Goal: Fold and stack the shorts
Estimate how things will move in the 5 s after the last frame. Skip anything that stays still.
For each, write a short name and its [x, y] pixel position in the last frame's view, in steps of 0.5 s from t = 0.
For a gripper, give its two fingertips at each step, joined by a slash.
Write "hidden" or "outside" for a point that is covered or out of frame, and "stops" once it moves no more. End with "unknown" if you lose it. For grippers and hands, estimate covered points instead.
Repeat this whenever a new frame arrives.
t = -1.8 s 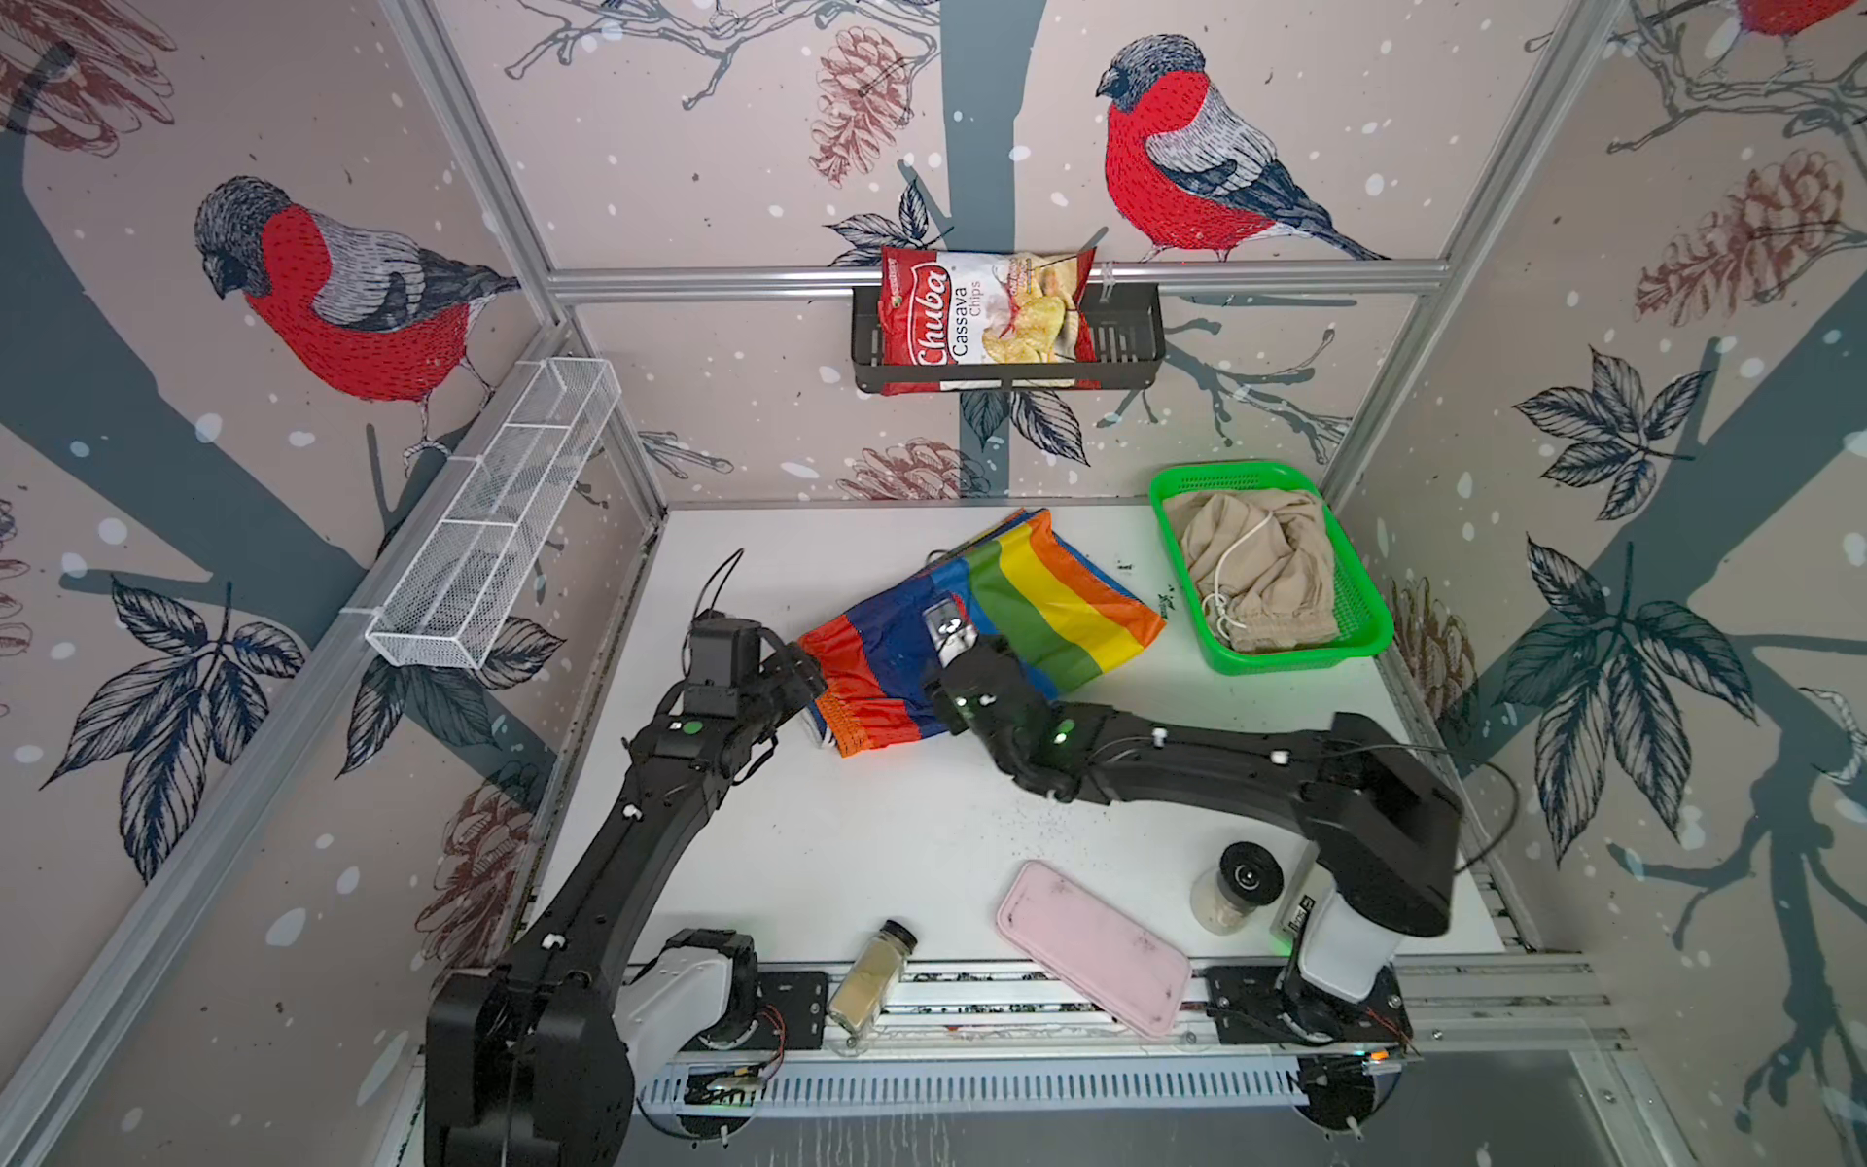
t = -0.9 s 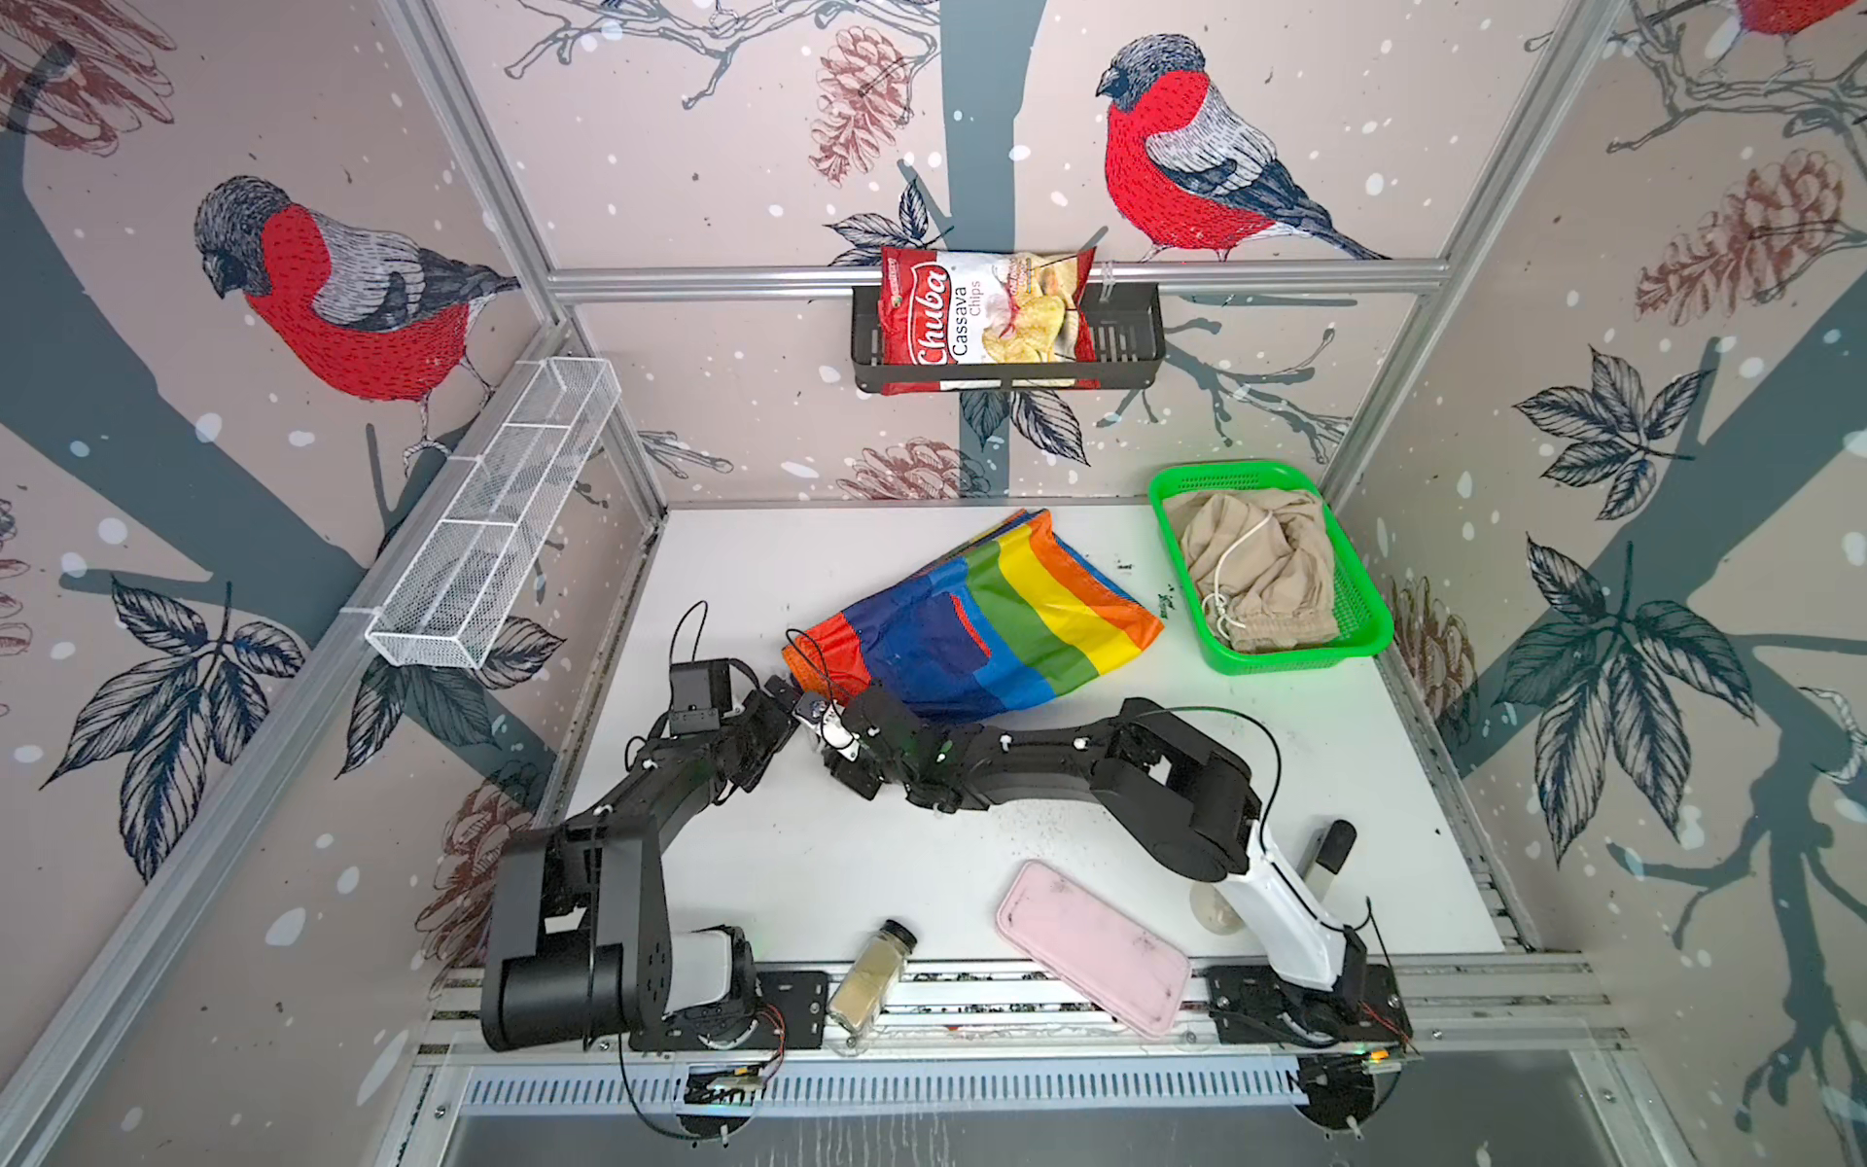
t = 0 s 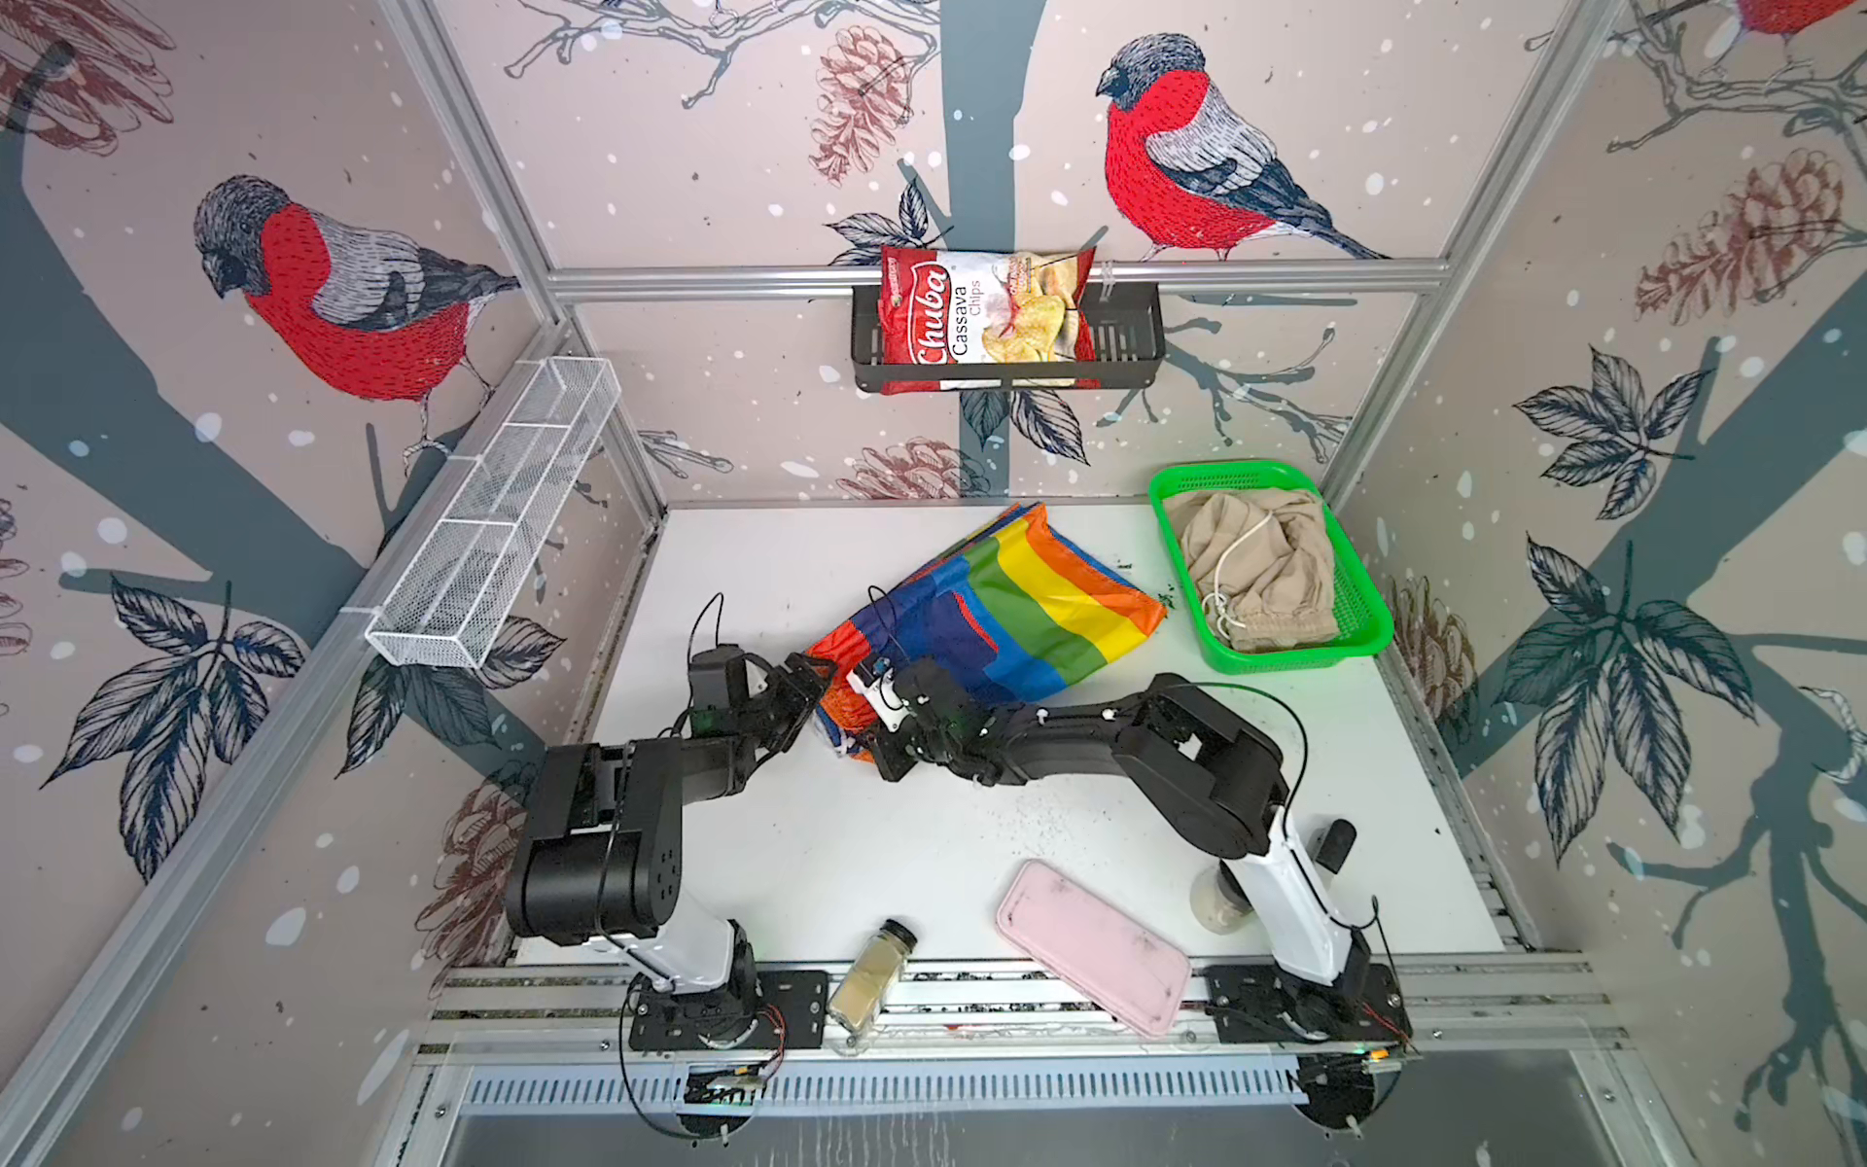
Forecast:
rainbow striped shorts: [983, 627] [994, 627] [998, 626] [998, 626] [992, 626] [991, 623] [990, 623] [987, 627] [953, 641] [925, 658] [913, 668]
robot's left gripper: [808, 711]/[833, 669] [835, 698]/[837, 694] [827, 672]/[830, 669] [807, 705]/[834, 674] [803, 707]/[834, 670] [798, 718]/[837, 670] [841, 708]/[865, 672] [851, 678]/[854, 674] [817, 667]/[821, 664] [794, 639]/[798, 637] [780, 631]/[784, 628]
robot's right gripper: [856, 741]/[858, 739] [852, 742]/[854, 740] [832, 730]/[885, 676] [845, 753]/[879, 691] [838, 754]/[867, 707] [847, 727]/[849, 724] [848, 713]/[852, 710] [847, 734]/[880, 706] [952, 666]/[962, 663] [868, 729]/[877, 725] [942, 631]/[956, 629]

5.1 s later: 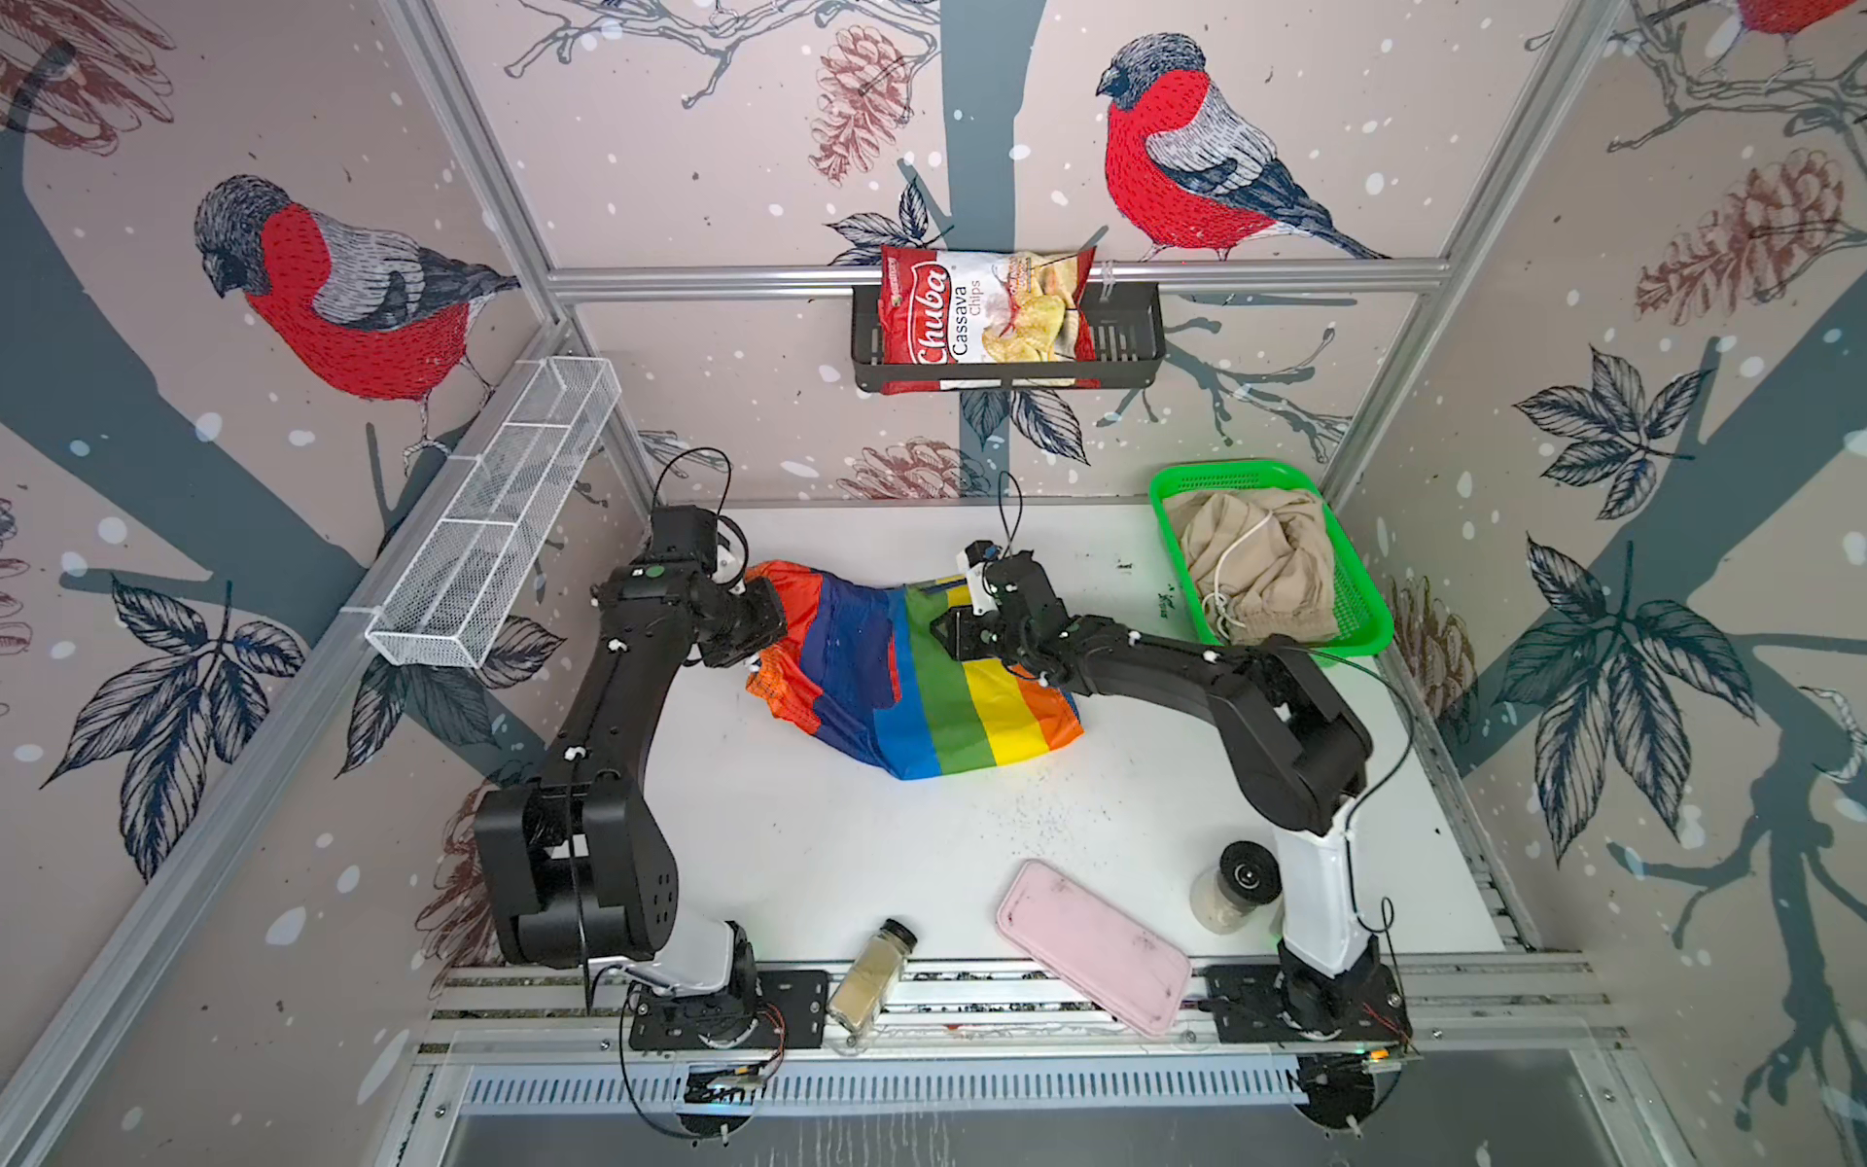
robot's left gripper: [779, 632]/[783, 630] [789, 630]/[793, 627] [795, 609]/[799, 607] [789, 559]/[793, 557] [888, 566]/[892, 565] [939, 629]/[963, 623] [952, 595]/[1008, 570] [888, 647]/[896, 643] [882, 694]/[886, 692] [886, 707]/[888, 706] [901, 701]/[902, 701]
robot's right gripper: [928, 627]/[943, 626] [839, 641]/[855, 639] [872, 645]/[891, 643] [979, 708]/[997, 705] [966, 719]/[980, 718] [966, 719]/[980, 719] [986, 718]/[1010, 716] [980, 634]/[984, 634] [919, 606]/[935, 604] [955, 590]/[957, 590] [979, 583]/[990, 585]

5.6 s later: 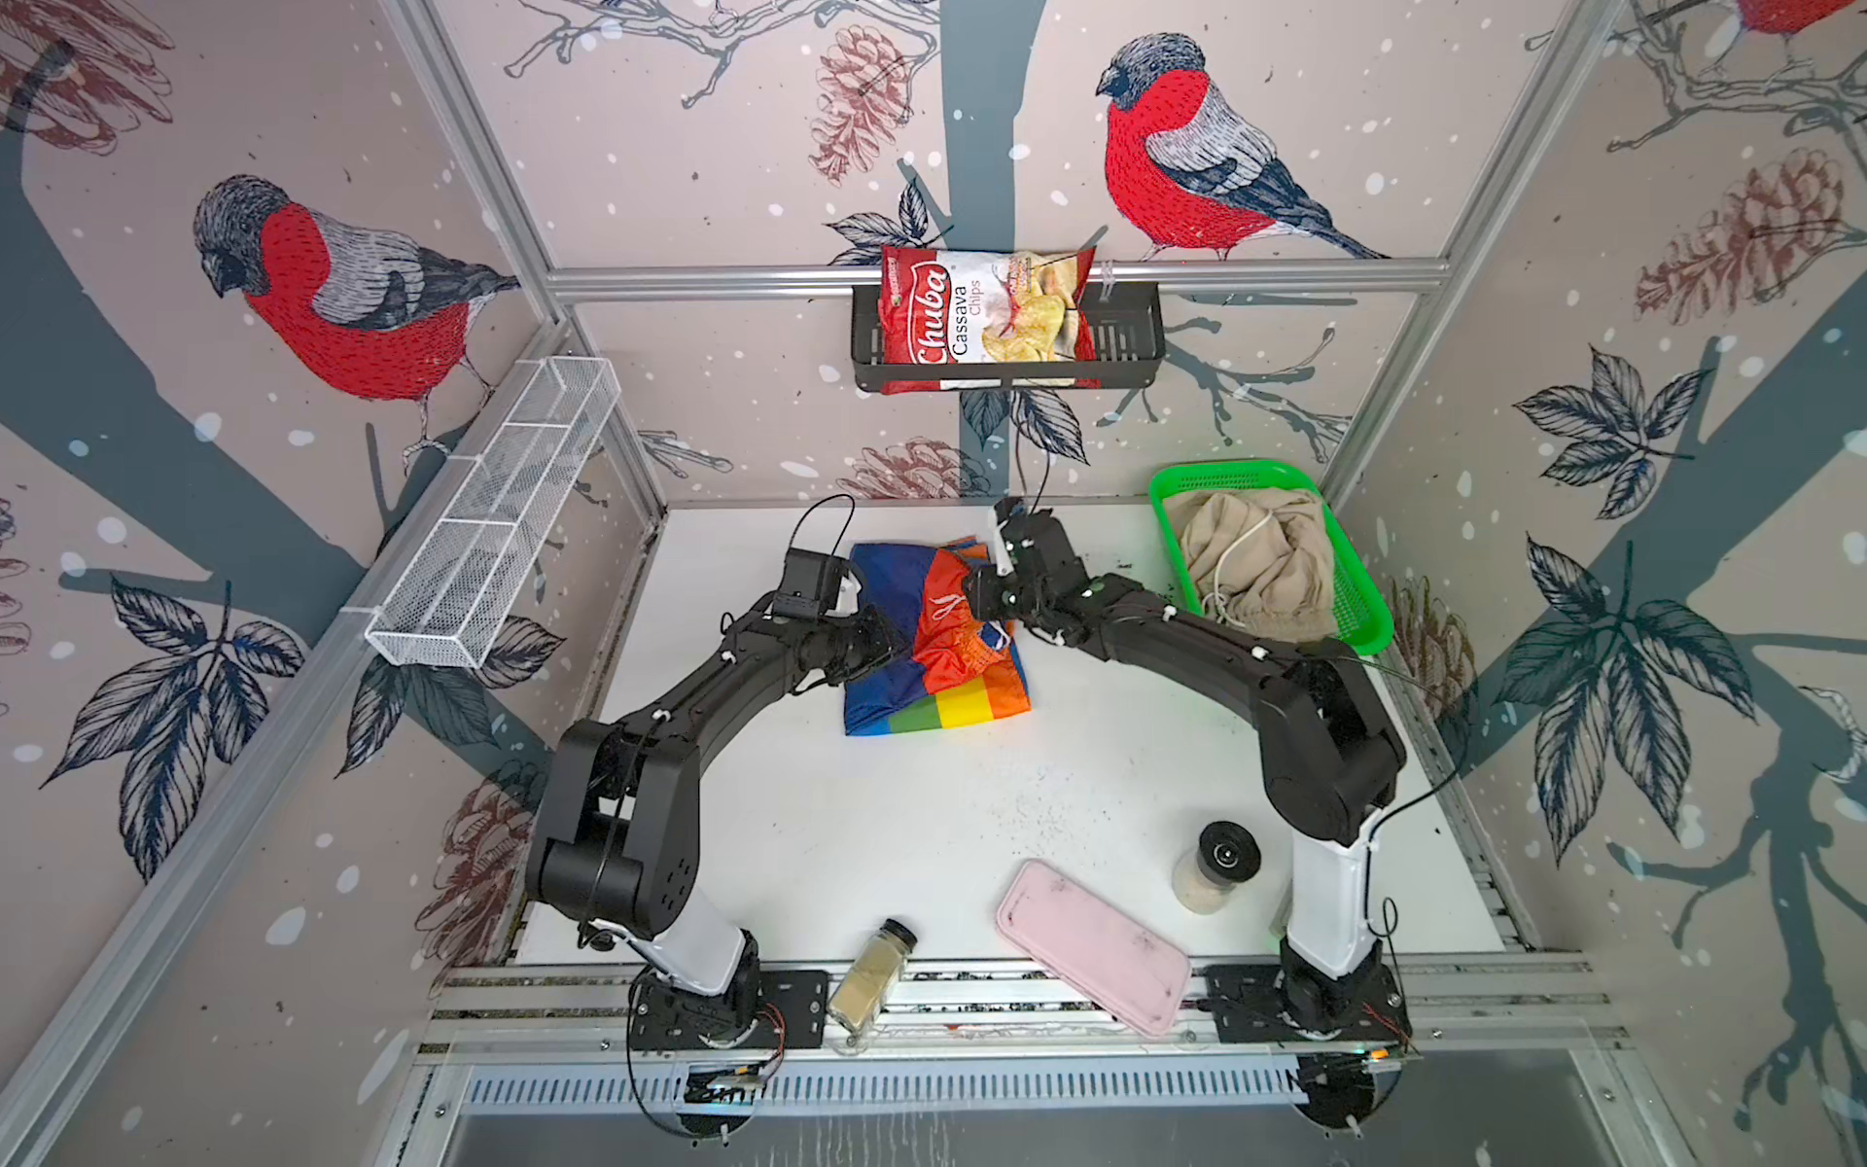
rainbow striped shorts: [933, 639] [939, 639] [939, 639] [939, 639] [915, 632] [842, 610] [794, 597] [747, 583] stops
robot's left gripper: [893, 653]/[910, 643] [890, 693]/[897, 688] [848, 631]/[870, 618] [836, 653]/[864, 634] [861, 635]/[863, 633] [739, 568]/[740, 567] [665, 572]/[677, 564] [659, 591]/[715, 554] [756, 579]/[816, 550] [795, 571]/[843, 550] [802, 574]/[845, 554]
robot's right gripper: [961, 585]/[985, 584] [984, 673]/[991, 673] [1001, 600]/[1023, 598] [1073, 594]/[1107, 595] [1090, 595]/[1124, 599] [1093, 610]/[1126, 613] [1113, 608]/[1146, 614] [1147, 550]/[1217, 572] [1249, 537]/[1315, 573] [1228, 594]/[1270, 614] [1287, 478]/[1291, 480]

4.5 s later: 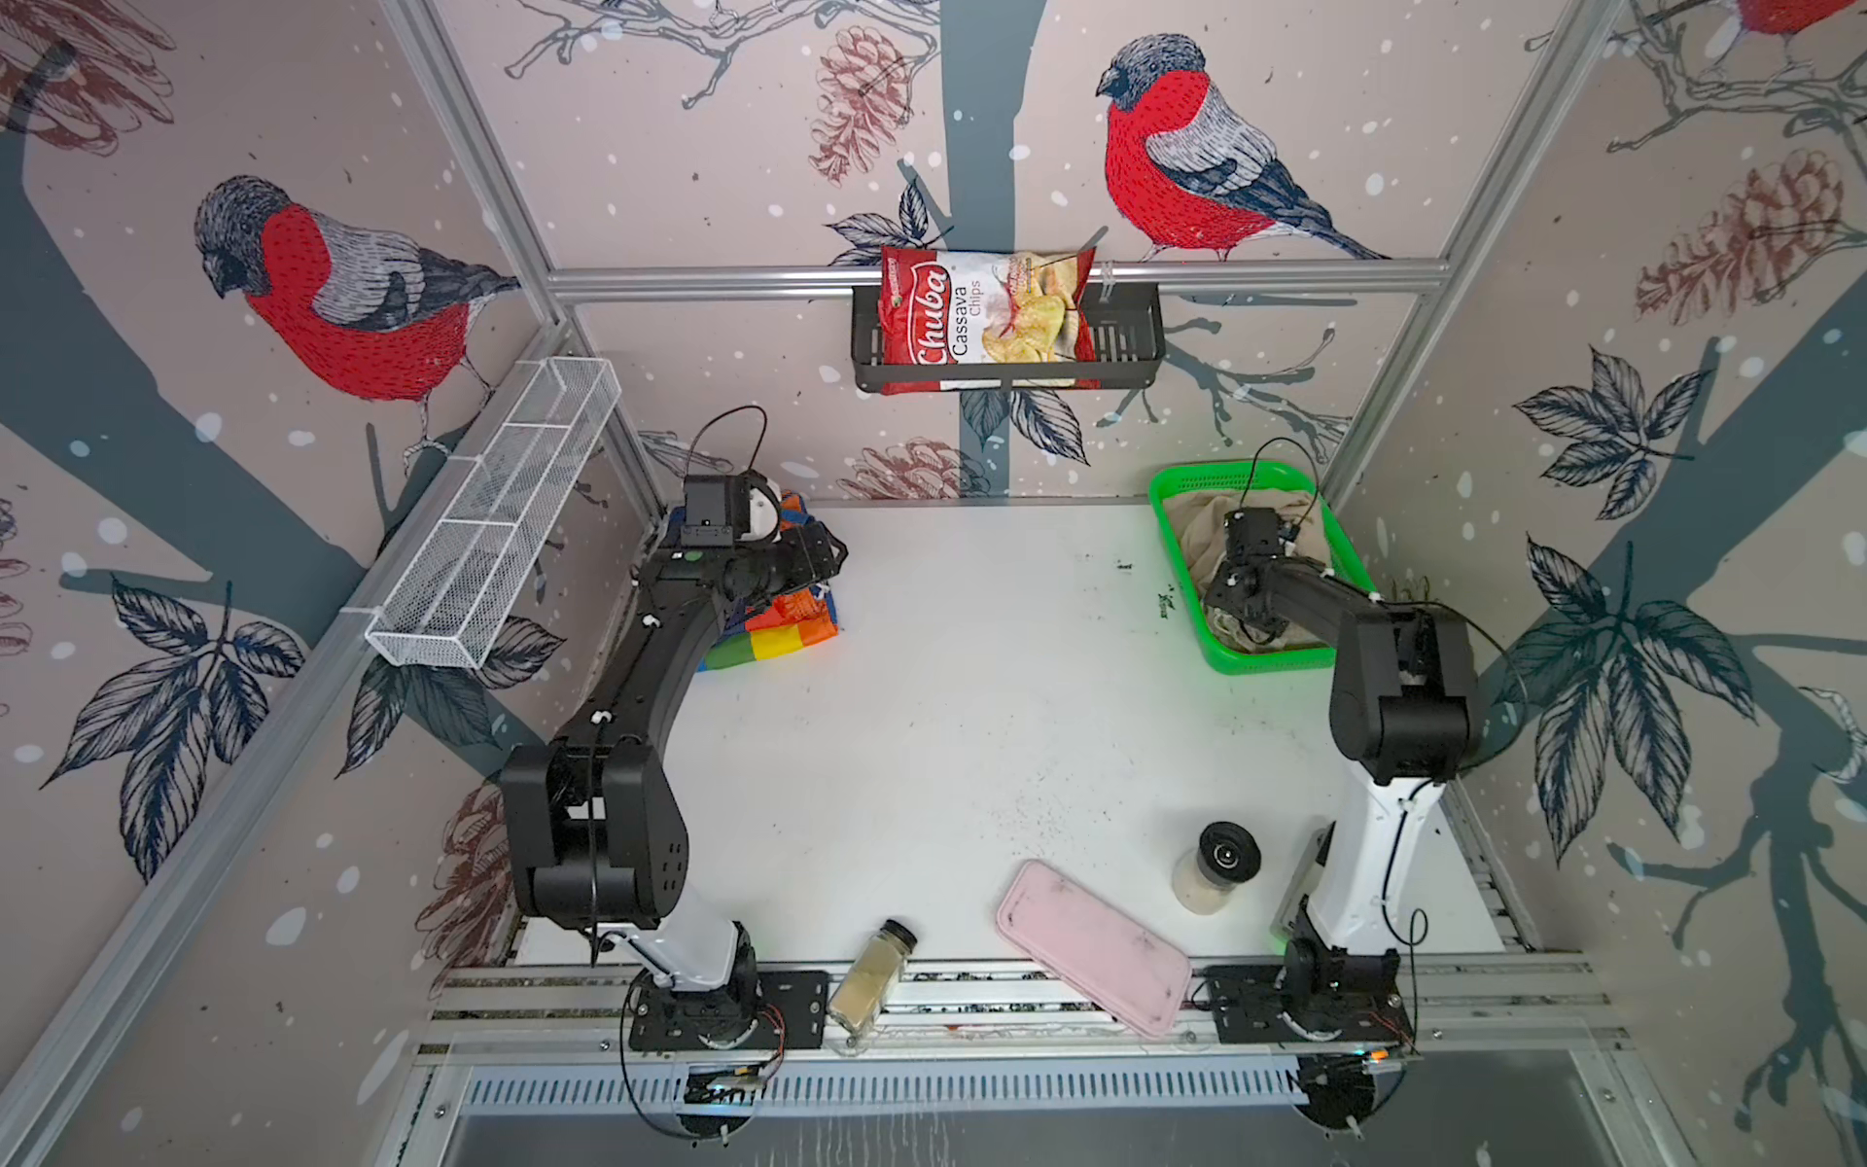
beige drawstring shorts: [1257, 566] [1254, 551] [1147, 522] [1030, 617] [1008, 636] stops
robot's left gripper: [795, 571]/[843, 550] [802, 574]/[845, 554] [810, 570]/[856, 549] [810, 573]/[859, 551] [906, 575]/[962, 569] [978, 629]/[1033, 632] [998, 624]/[1041, 628] [1009, 606]/[1061, 616] [1036, 609]/[1093, 614] [1049, 614]/[1096, 614] [1088, 603]/[1091, 604]
robot's right gripper: [1228, 594]/[1270, 614] [1287, 478]/[1291, 480] [1175, 409]/[1180, 410] [1056, 442]/[1118, 441] [1139, 518]/[1195, 531] [1083, 585]/[1132, 590] [1044, 546]/[1045, 547] [1012, 533]/[1013, 533] [1183, 523]/[1205, 534] [1240, 535]/[1270, 550] [1235, 545]/[1265, 560]

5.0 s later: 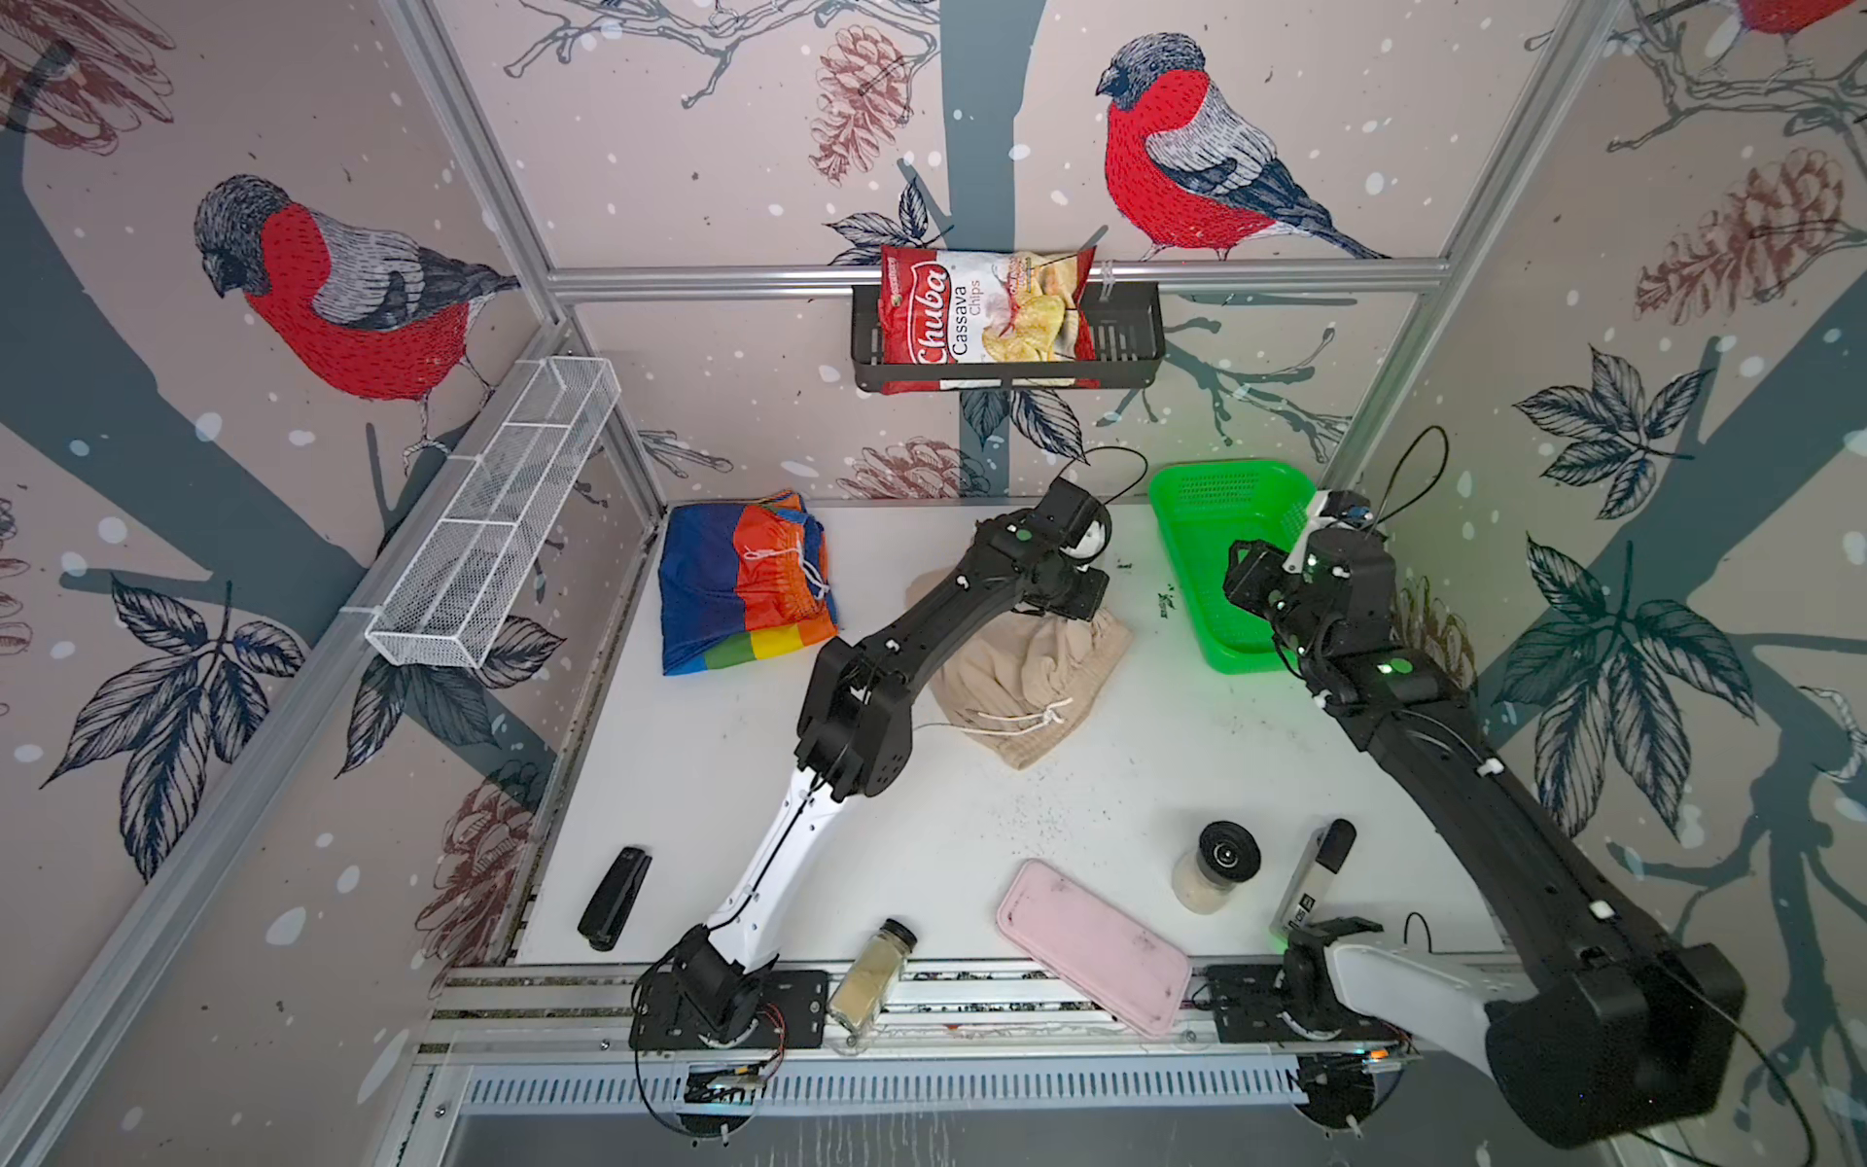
beige drawstring shorts: [1015, 645] [1018, 691] [1018, 691] [1019, 689] [1022, 688] [1031, 676] [1037, 630] [992, 585] [1032, 559] [992, 534] [961, 539]
robot's left gripper: [1088, 603]/[1091, 604] [1009, 677]/[1032, 699] [1005, 659]/[1049, 689] [1030, 749]/[1072, 769] [1044, 753]/[1065, 762] [1059, 759]/[1063, 761] [991, 560]/[994, 562] [980, 434]/[984, 436] [993, 403]/[997, 405] [914, 379]/[917, 382] [977, 367]/[978, 371]
robot's right gripper: [1235, 545]/[1265, 560] [1221, 545]/[1252, 561] [1202, 549]/[1238, 567] [1195, 554]/[1234, 574] [1196, 559]/[1237, 579] [1198, 561]/[1239, 582] [1193, 546]/[1234, 567] [1027, 613]/[1063, 618] [1055, 626]/[1087, 631] [1183, 551]/[1237, 565] [1106, 528]/[1139, 535]

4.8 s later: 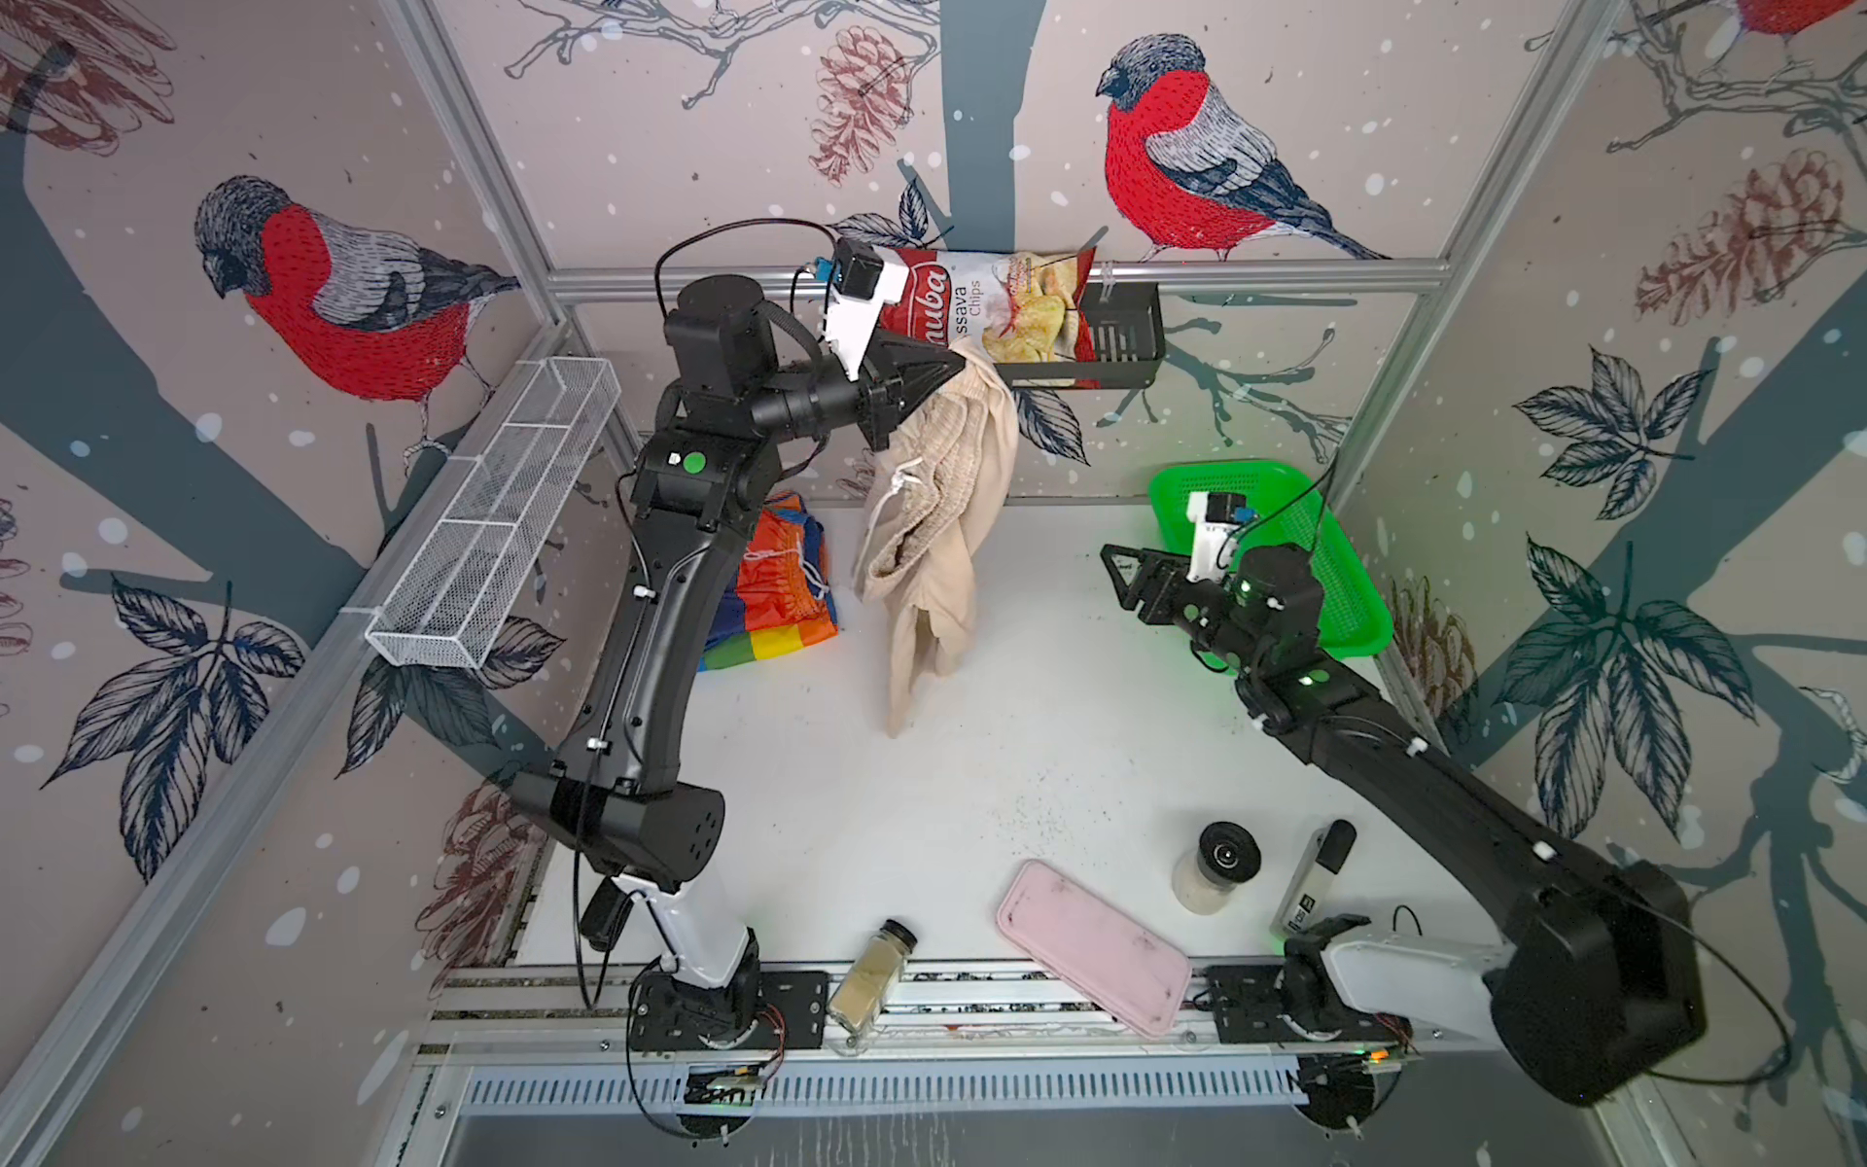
beige drawstring shorts: [936, 516] [997, 572] [974, 595] [931, 610] [934, 612] [945, 599] [962, 542] [995, 478] [1033, 461] [1051, 594] [1069, 683]
robot's left gripper: [959, 354]/[961, 357] [925, 387]/[925, 390] [896, 418]/[895, 421] [891, 416]/[890, 420] [887, 424]/[886, 428] [887, 422]/[887, 425] [825, 366]/[825, 367] [816, 264]/[817, 264] [836, 418]/[835, 417] [928, 613]/[928, 613] [978, 785]/[981, 786]
robot's right gripper: [1107, 548]/[1141, 552] [1103, 548]/[1120, 554] [1065, 633]/[1081, 645] [1012, 694]/[1017, 703] [997, 673]/[994, 698] [974, 622]/[974, 623] [1105, 518]/[1105, 518] [1164, 383]/[1164, 383] [1193, 502]/[1194, 502] [1217, 644]/[1219, 645] [1271, 651]/[1297, 675]

